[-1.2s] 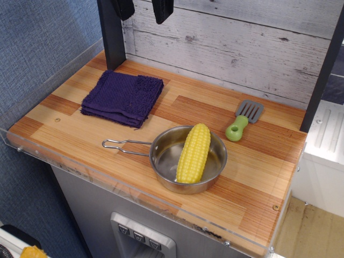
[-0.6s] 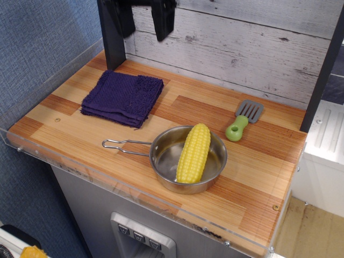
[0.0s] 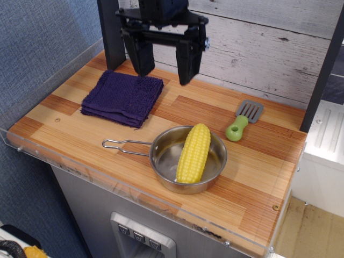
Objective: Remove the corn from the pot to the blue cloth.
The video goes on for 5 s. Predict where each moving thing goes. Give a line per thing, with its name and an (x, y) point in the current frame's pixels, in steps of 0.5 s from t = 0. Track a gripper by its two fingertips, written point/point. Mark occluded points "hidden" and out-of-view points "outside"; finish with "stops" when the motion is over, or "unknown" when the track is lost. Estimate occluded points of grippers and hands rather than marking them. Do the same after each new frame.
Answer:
yellow corn cob: (193, 154) (193, 154) (193, 154) (193, 154) (193, 154) (205, 152) (205, 129) (185, 81) (149, 37) (123, 45) (112, 67)
steel pot: (186, 159) (186, 159) (186, 159) (186, 159) (186, 159) (198, 161) (200, 162) stops
black robot gripper: (146, 74)/(185, 83) (143, 111)/(186, 122) (154, 133)/(196, 144) (166, 150)/(206, 160) (170, 162)/(210, 173) (186, 164)/(223, 173) (187, 138)/(222, 146) (170, 91)/(201, 98) (136, 50)/(164, 54) (111, 55)/(138, 60) (101, 74)/(126, 80)

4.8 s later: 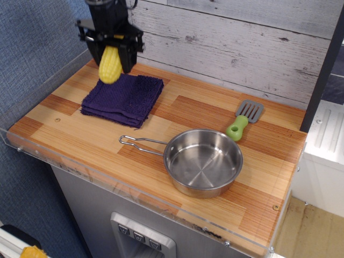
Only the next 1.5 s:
yellow corn cob: (113, 59) (110, 80) (115, 85) (115, 85)
black robot gripper: (102, 66)/(127, 72) (99, 86)/(123, 92) (98, 86)/(128, 89) (97, 44)/(131, 46)

